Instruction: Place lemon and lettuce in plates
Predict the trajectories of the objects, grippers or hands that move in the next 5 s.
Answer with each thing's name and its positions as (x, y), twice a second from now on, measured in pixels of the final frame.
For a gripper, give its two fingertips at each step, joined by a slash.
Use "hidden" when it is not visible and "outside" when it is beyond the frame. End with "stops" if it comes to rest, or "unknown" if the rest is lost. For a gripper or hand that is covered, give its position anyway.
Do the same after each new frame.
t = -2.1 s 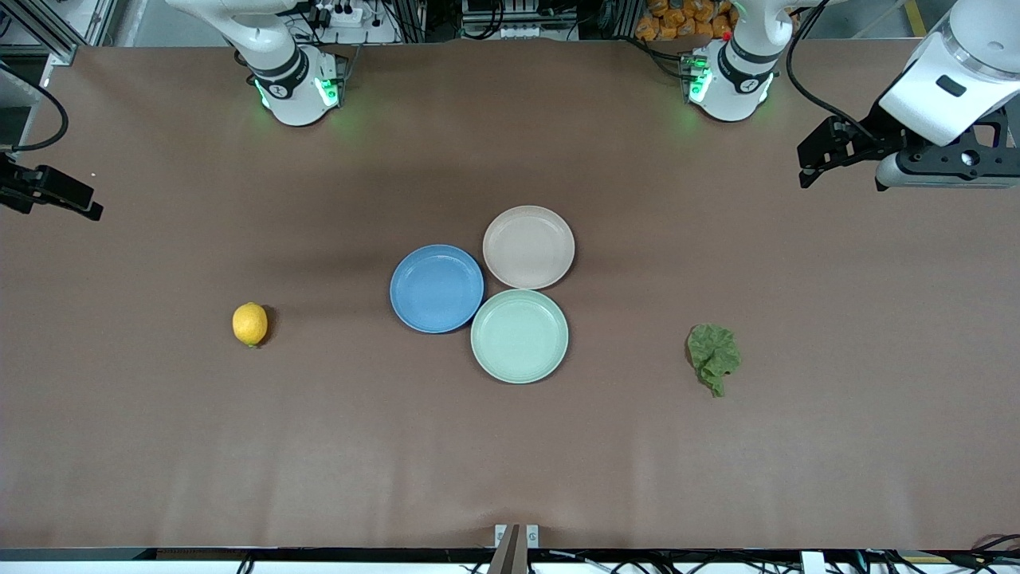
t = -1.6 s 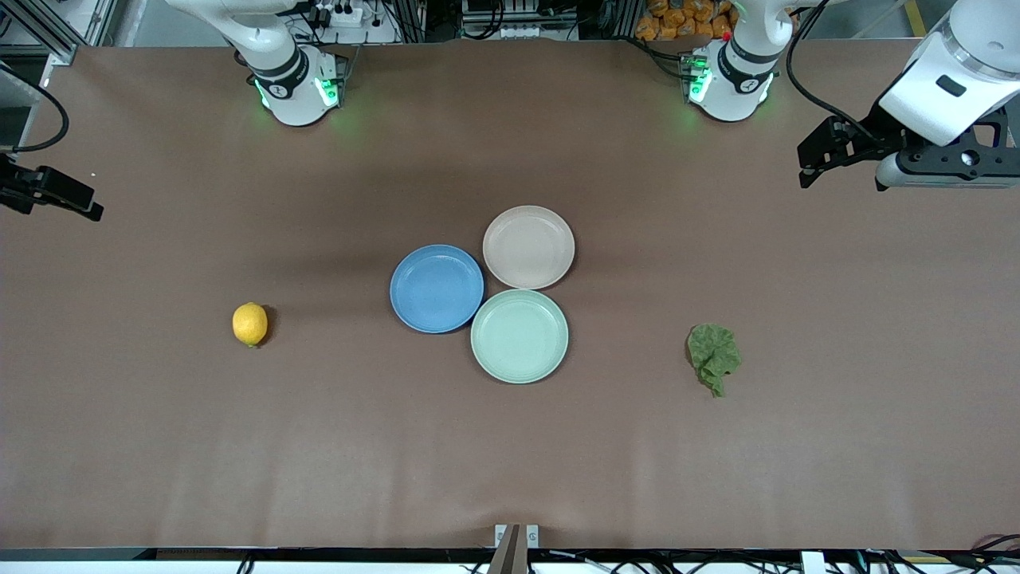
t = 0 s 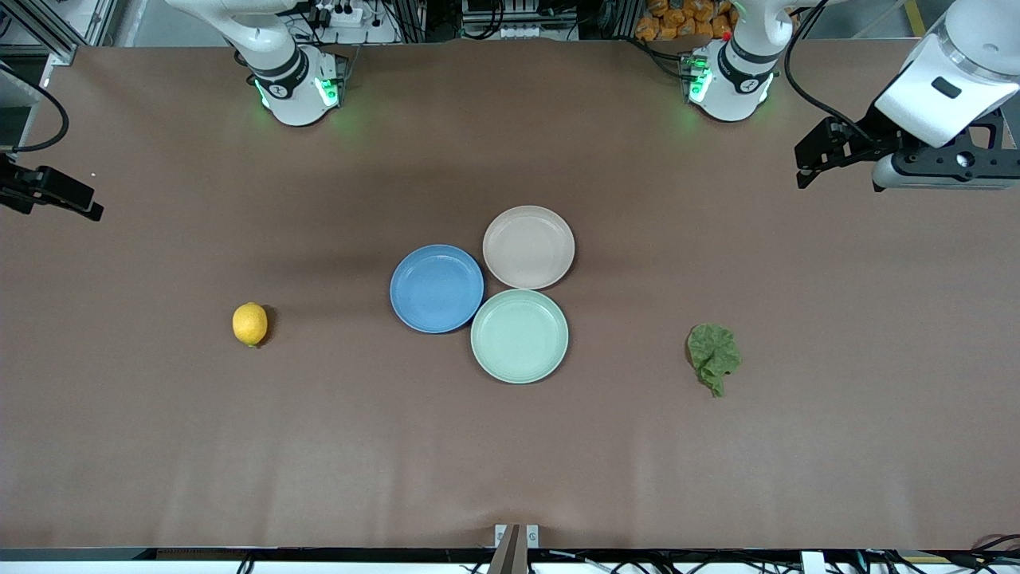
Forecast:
robot's left gripper: (802, 183)/(871, 186) (786, 182)/(855, 187) (788, 183)/(857, 188) (789, 185)/(858, 189) (780, 225)/(845, 229) (762, 288)/(820, 291) (752, 330)/(805, 330) (741, 355)/(790, 354) (713, 367)/(761, 367) (691, 376)/(737, 376) (690, 378)/(735, 376)
robot's right gripper: (34, 208)/(98, 215) (34, 208)/(98, 214) (34, 208)/(98, 214) (34, 208)/(98, 214) (34, 208)/(98, 214) (35, 208)/(99, 214) (37, 206)/(101, 213) (42, 207)/(105, 213) (64, 221)/(124, 228) (84, 240)/(142, 244) (115, 261)/(168, 263)

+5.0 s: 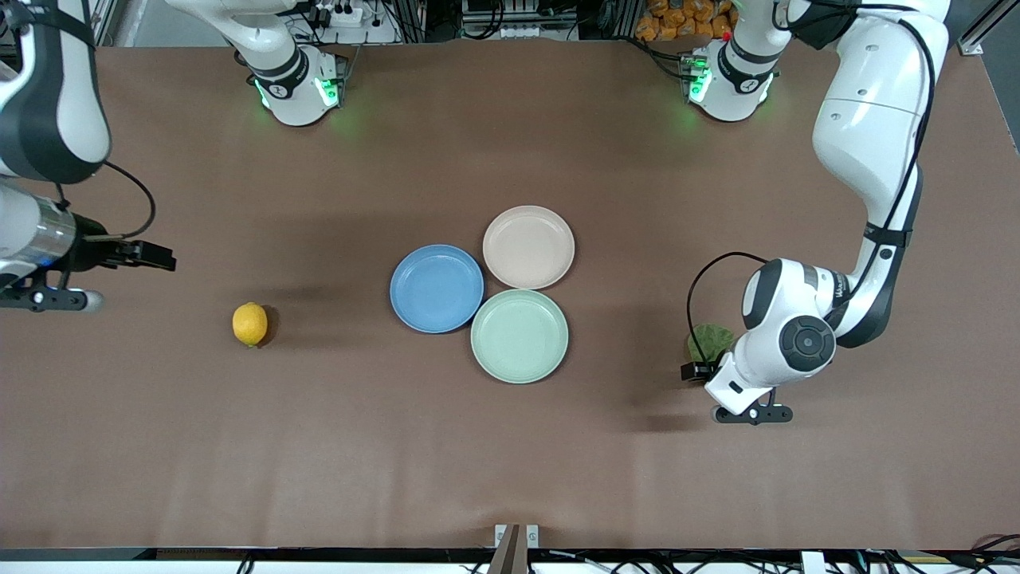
yellow lemon: (250, 324) (250, 324) (250, 324) (250, 324) (250, 324) (250, 326) (251, 327) (252, 327) (254, 327) (277, 322) (322, 310)
robot's left gripper: (691, 377)/(735, 376) (692, 374)/(735, 372) (691, 367)/(733, 365) (696, 369)/(724, 368) (712, 371)/(713, 371) (714, 380)/(716, 380) (706, 350)/(707, 350) (691, 306)/(692, 306) (632, 279)/(634, 279) (593, 262)/(595, 262) (543, 239)/(544, 238)
robot's right gripper: (117, 262)/(170, 264) (158, 278)/(206, 279) (191, 297)/(236, 297) (209, 304)/(251, 305) (231, 314)/(272, 314) (235, 319)/(275, 319) (238, 320)/(276, 321) (247, 321)/(271, 322) (248, 322)/(272, 323) (255, 322)/(280, 321) (304, 311)/(330, 308)

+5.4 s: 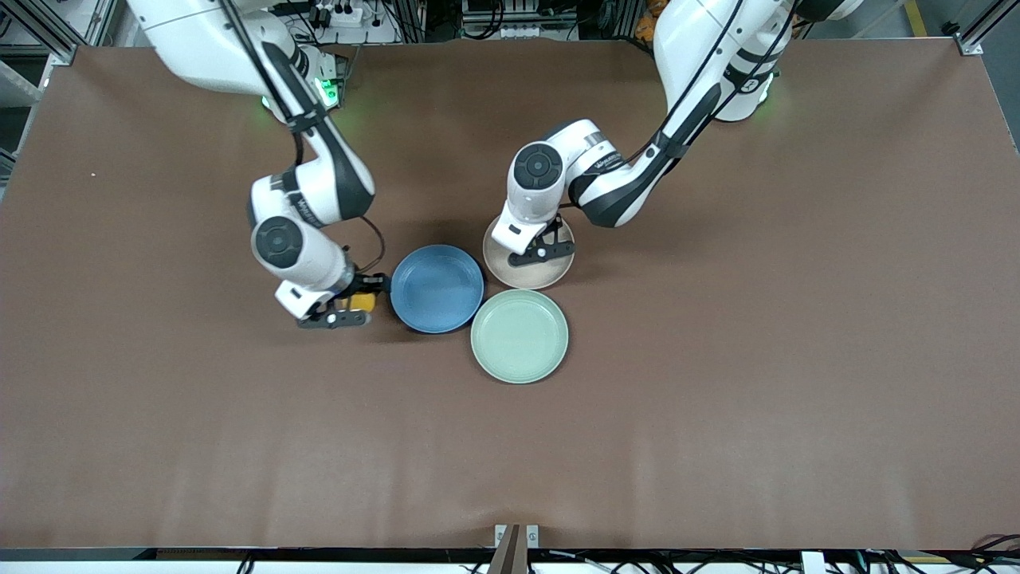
yellow lemon: (360, 300) (395, 284) (414, 281) (434, 281) stops
robot's left gripper: (526, 237)/(528, 237) (515, 242)/(538, 237) (523, 265)/(563, 255) (578, 311)/(619, 299) (617, 332)/(659, 321) (657, 332)/(702, 324) (695, 315)/(740, 311) (719, 285)/(766, 281) (753, 277)/(806, 273) (792, 257)/(851, 257) (809, 230)/(874, 233)
robot's right gripper: (350, 294)/(375, 293) (386, 277)/(411, 277) (407, 275)/(431, 276) (424, 276)/(448, 277) (431, 280)/(459, 281) (425, 281)/(465, 283) (384, 287)/(430, 289) (312, 292)/(362, 296) (215, 292)/(271, 298) (138, 283)/(200, 288) (89, 245)/(154, 250)

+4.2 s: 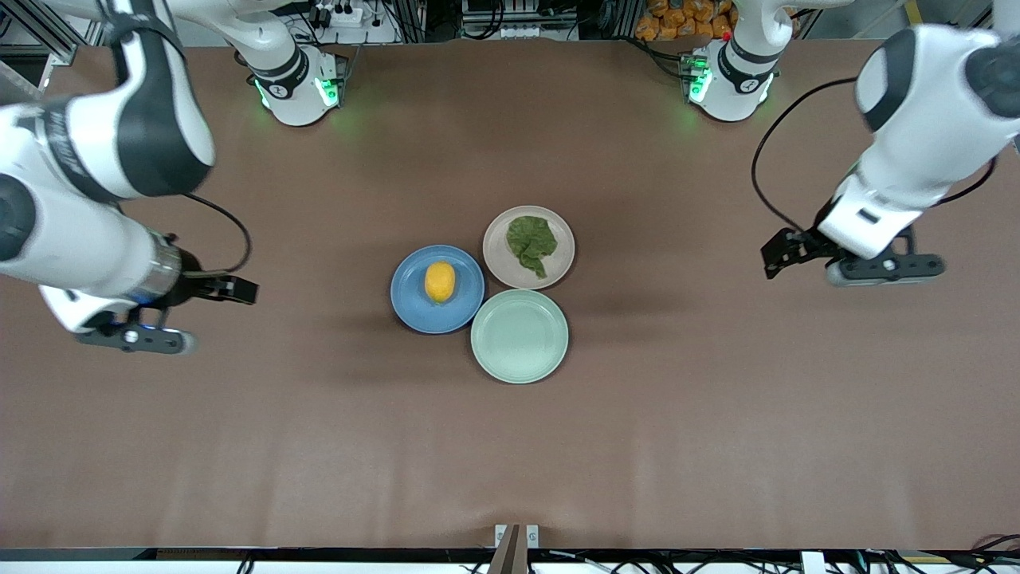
robot's left gripper: (769, 275)/(824, 272) (798, 248)/(860, 249) (814, 226)/(880, 229) (818, 225)/(885, 229) stops
robot's right gripper: (193, 291)/(251, 298) (113, 268)/(177, 271) (85, 237)/(150, 241) (96, 227)/(160, 230) (94, 209)/(156, 213) (48, 207)/(113, 214) (54, 198)/(118, 205) (67, 195)/(130, 201) (67, 200)/(130, 206) stops

